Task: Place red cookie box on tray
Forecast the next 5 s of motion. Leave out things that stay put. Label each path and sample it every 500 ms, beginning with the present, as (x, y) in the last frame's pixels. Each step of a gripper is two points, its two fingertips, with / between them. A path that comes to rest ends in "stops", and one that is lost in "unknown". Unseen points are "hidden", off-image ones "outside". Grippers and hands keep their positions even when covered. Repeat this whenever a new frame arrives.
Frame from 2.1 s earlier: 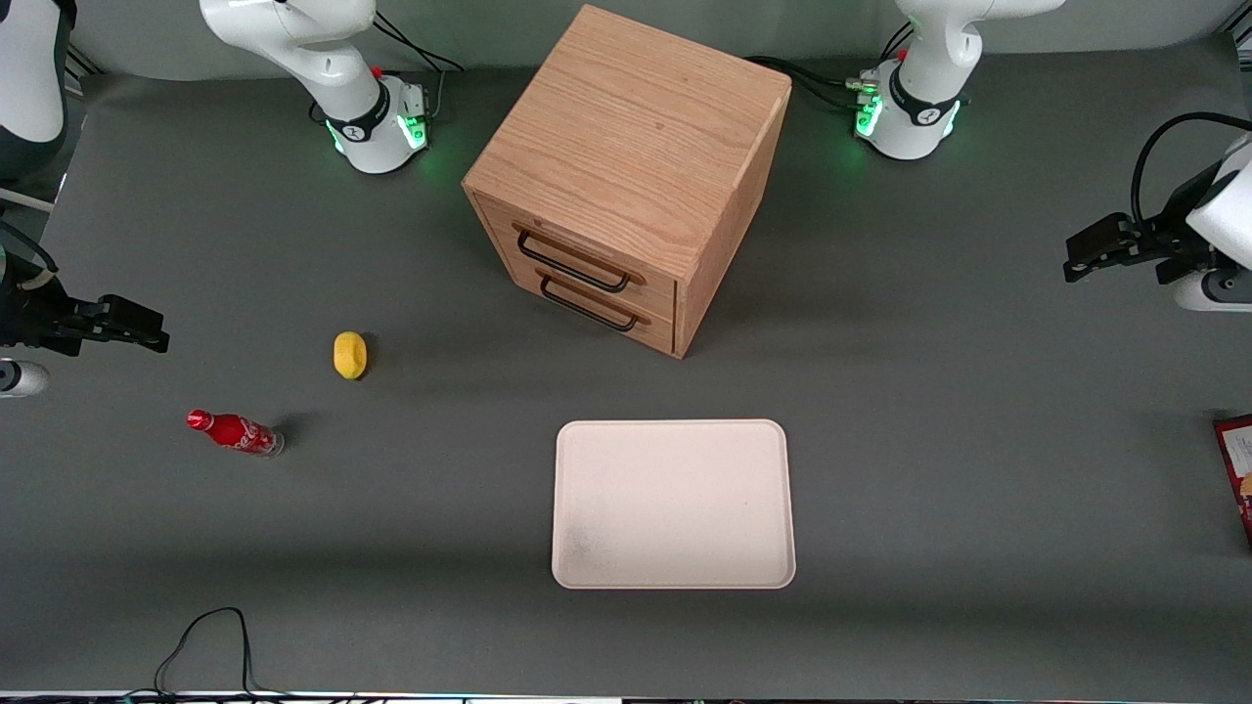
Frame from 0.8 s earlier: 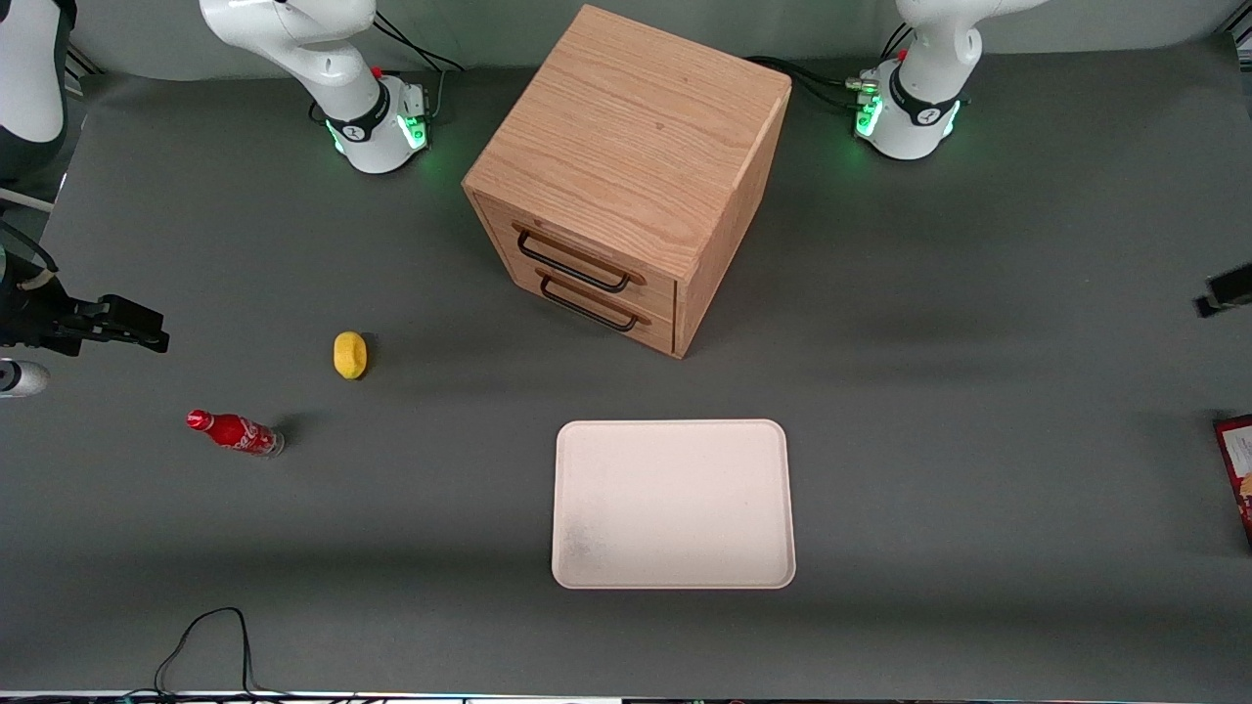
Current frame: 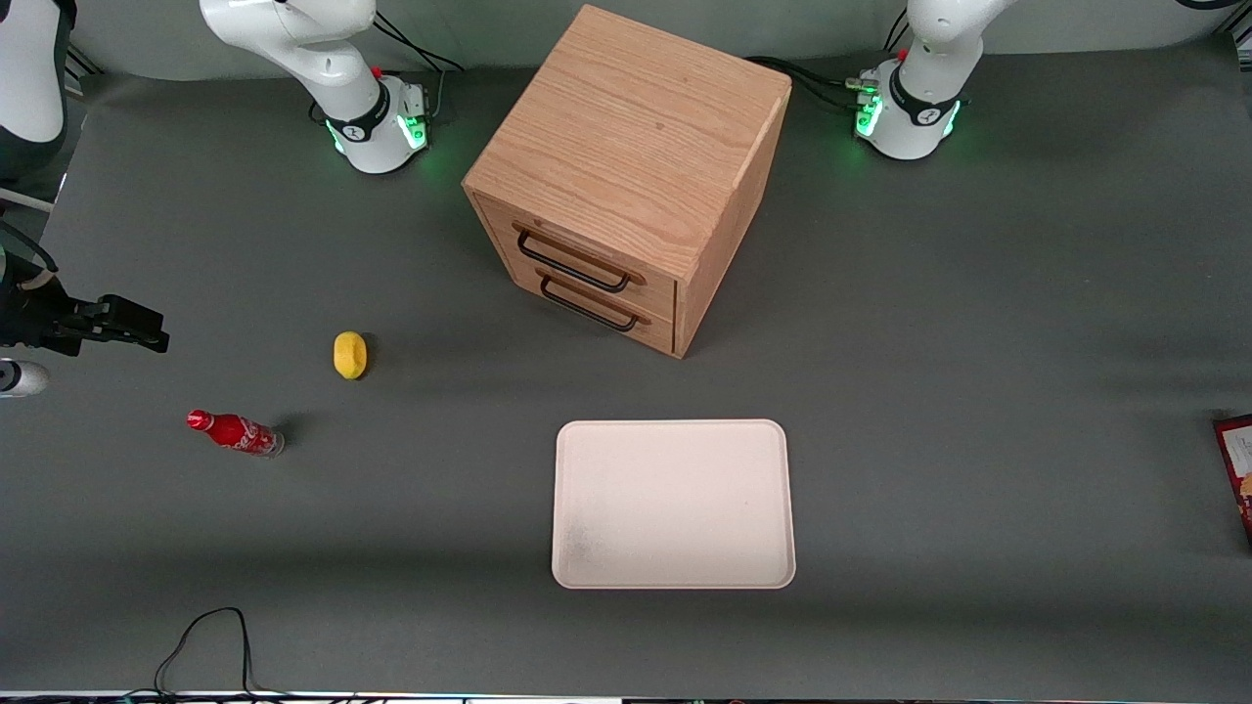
gripper: outside outside outside outside outside outside outside outside outside outside (1143, 354)/(1145, 354)

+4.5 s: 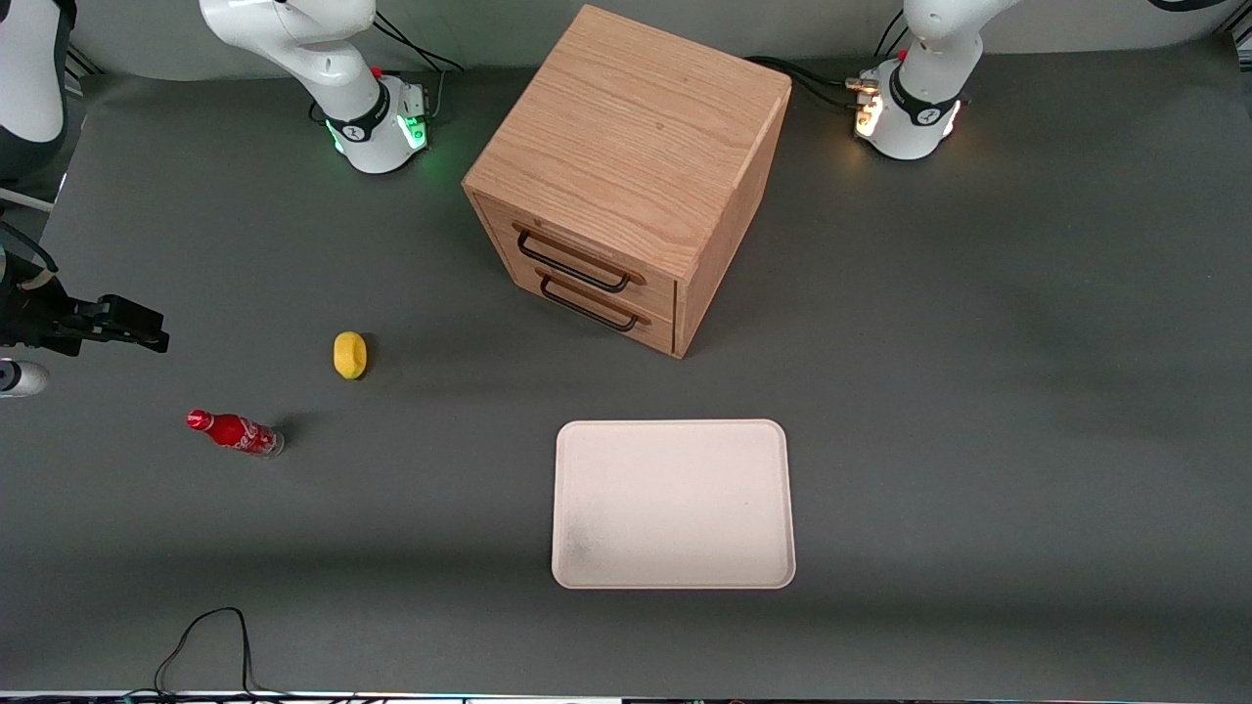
red cookie box: hidden hidden (929, 391) (893, 396) (843, 403) (799, 440) (777, 484) (771, 503) stops
gripper: outside (1172, 353)/(1174, 353) (979, 375)/(981, 375) (860, 392)/(861, 392) (843, 393)/(844, 393) (797, 436)/(798, 436) (776, 484)/(777, 484) (771, 500)/(772, 500) (769, 501)/(771, 501) (750, 502)/(795, 501) (792, 435)/(864, 427)

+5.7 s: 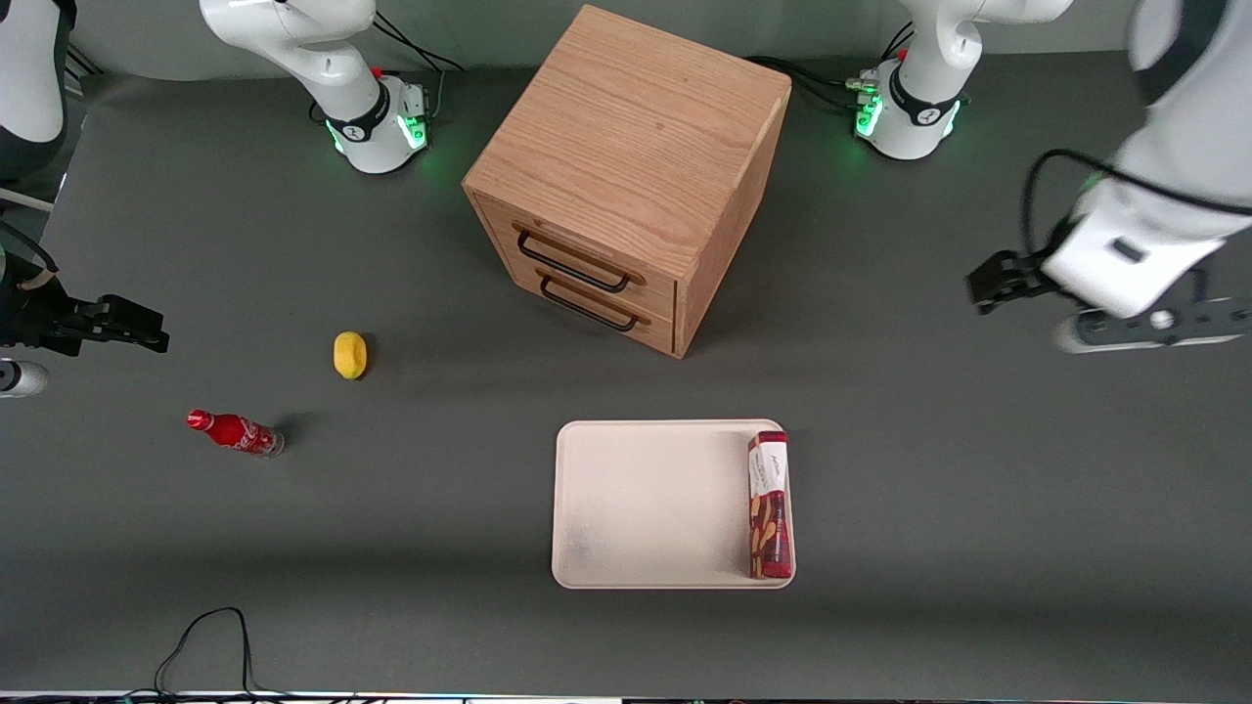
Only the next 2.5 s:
gripper: (989, 305)/(1080, 296) (1066, 312)/(1154, 307) (1061, 318)/(1146, 313) (1067, 298)/(1153, 294) stops

